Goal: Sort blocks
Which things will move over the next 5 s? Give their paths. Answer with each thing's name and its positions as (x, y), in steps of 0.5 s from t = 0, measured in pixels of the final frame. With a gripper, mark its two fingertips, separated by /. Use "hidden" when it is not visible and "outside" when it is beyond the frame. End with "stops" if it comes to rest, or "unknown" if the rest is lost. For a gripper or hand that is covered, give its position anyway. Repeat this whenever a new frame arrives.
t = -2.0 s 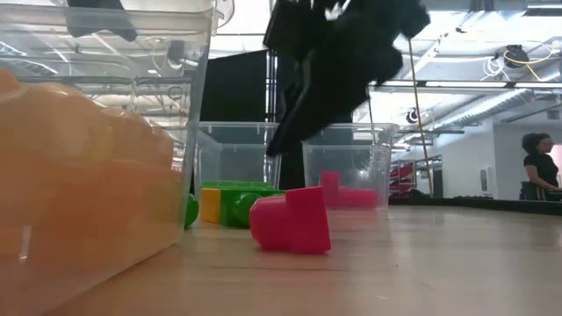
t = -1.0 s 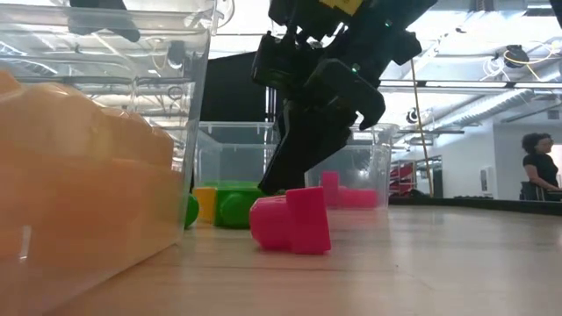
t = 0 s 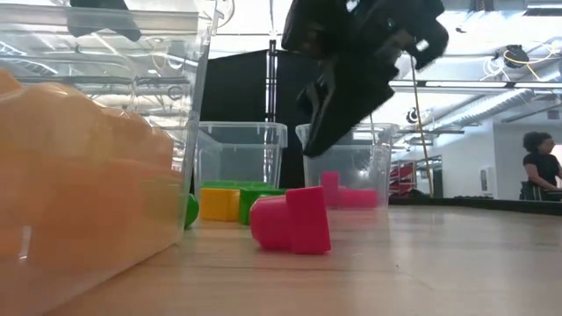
green block: (263, 207) (263, 207) (263, 207) (263, 207) (253, 193) (237, 109) (233, 77) (238, 75) (242, 123) (232, 178) (229, 179)
robot's right gripper: (311, 150)/(307, 152) (306, 178)/(294, 178) (294, 214)/(282, 206) (278, 204)/(272, 200) (273, 200)/(273, 200) (248, 126)/(248, 126) (234, 59)/(234, 59) (243, 78)/(243, 78) (248, 84)/(249, 85) (244, 25)/(242, 39) (281, 89)/(270, 99)

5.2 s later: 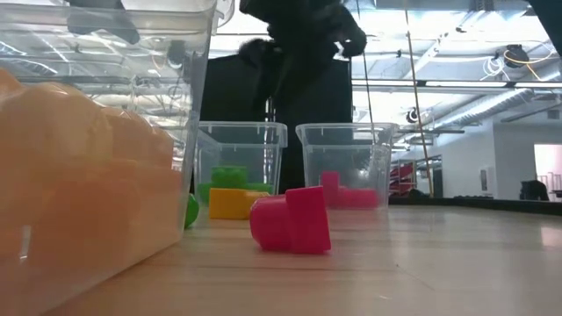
yellow block: (239, 204) (239, 204) (237, 202) (226, 194) (213, 190) (211, 189) (211, 189) (211, 189) (211, 189) (211, 189) (219, 188)
robot's right gripper: (275, 106)/(257, 109) (258, 153)/(230, 140) (253, 187)/(216, 167) (259, 214)/(219, 197) (264, 222)/(235, 210) (245, 154)/(229, 154) (233, 118)/(211, 123) (189, 95)/(179, 103) (194, 156)/(185, 156) (204, 182)/(196, 180) (213, 186)/(207, 182)

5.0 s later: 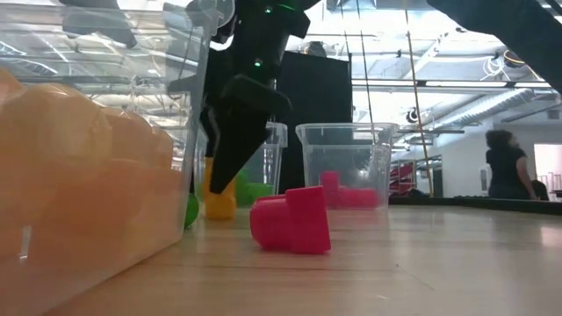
yellow block: (219, 188) (224, 90) (156, 109) (89, 129) (48, 140) stops
pink block: (291, 221) (291, 221) (291, 221) (291, 221) (291, 221) (291, 221) (291, 220) (319, 206) (334, 211) (340, 212) (340, 212)
robot's right gripper: (213, 186)/(207, 182) (218, 84)/(217, 92) outside outside outside (328, 62)/(310, 123) (285, 161)/(289, 175) (333, 207)/(334, 193) (344, 115)/(330, 125) (302, 95)/(346, 124) (280, 173)/(338, 190)

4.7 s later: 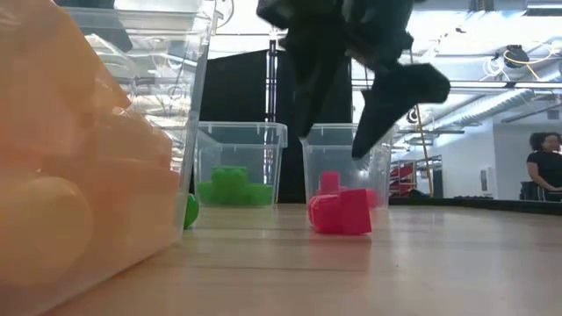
pink block: (340, 212) (340, 212) (351, 212) (362, 212) (369, 204) (361, 162) (354, 120) (345, 98) (333, 159) (325, 195) (325, 195)
robot's right gripper: (301, 134)/(353, 154) (281, 176)/(339, 192) (308, 170)/(365, 183) (312, 195)/(368, 204) (343, 225)/(369, 229) (335, 163)/(336, 163) (326, 57)/(326, 57) (330, 90)/(331, 90) (326, 94)/(336, 95) outside (275, 78)/(282, 105)

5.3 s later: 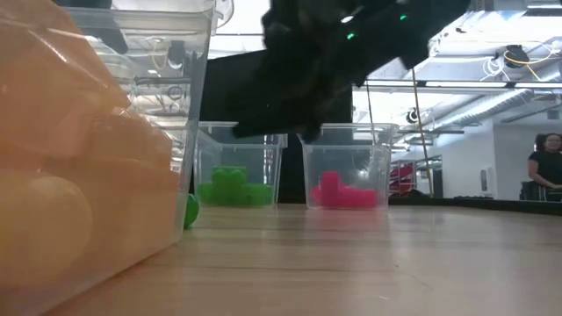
green block: (172, 210) (172, 210) (172, 210) (172, 210) (172, 210) (172, 210) (194, 207) (213, 205) (229, 204) (245, 204) (249, 204)
robot's right gripper: (229, 108)/(237, 131) (175, 164)/(180, 172) (175, 161)/(176, 166) (170, 158)/(173, 162) (149, 151)/(153, 157) (148, 174)/(152, 181) (184, 211)/(193, 222) (222, 194)/(234, 209) (243, 117)/(242, 131) (255, 161)/(246, 160) (261, 168)/(244, 160)

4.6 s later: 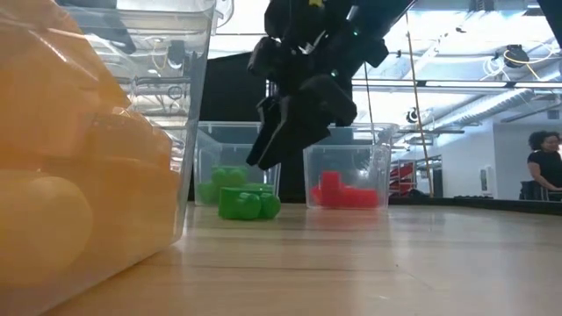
green block: (249, 204) (249, 204) (244, 183) (238, 150) (236, 85) (247, 164) (252, 187) stops
robot's right gripper: (258, 165)/(248, 161) (259, 175)/(242, 165) (265, 224)/(248, 214) (255, 198)/(252, 196) (223, 62)/(227, 65) (250, 93)/(261, 96) (242, 14)/(245, 37) (290, 91)/(282, 118) (178, 159)/(186, 172) (126, 202)/(143, 208) (136, 205)/(159, 210)

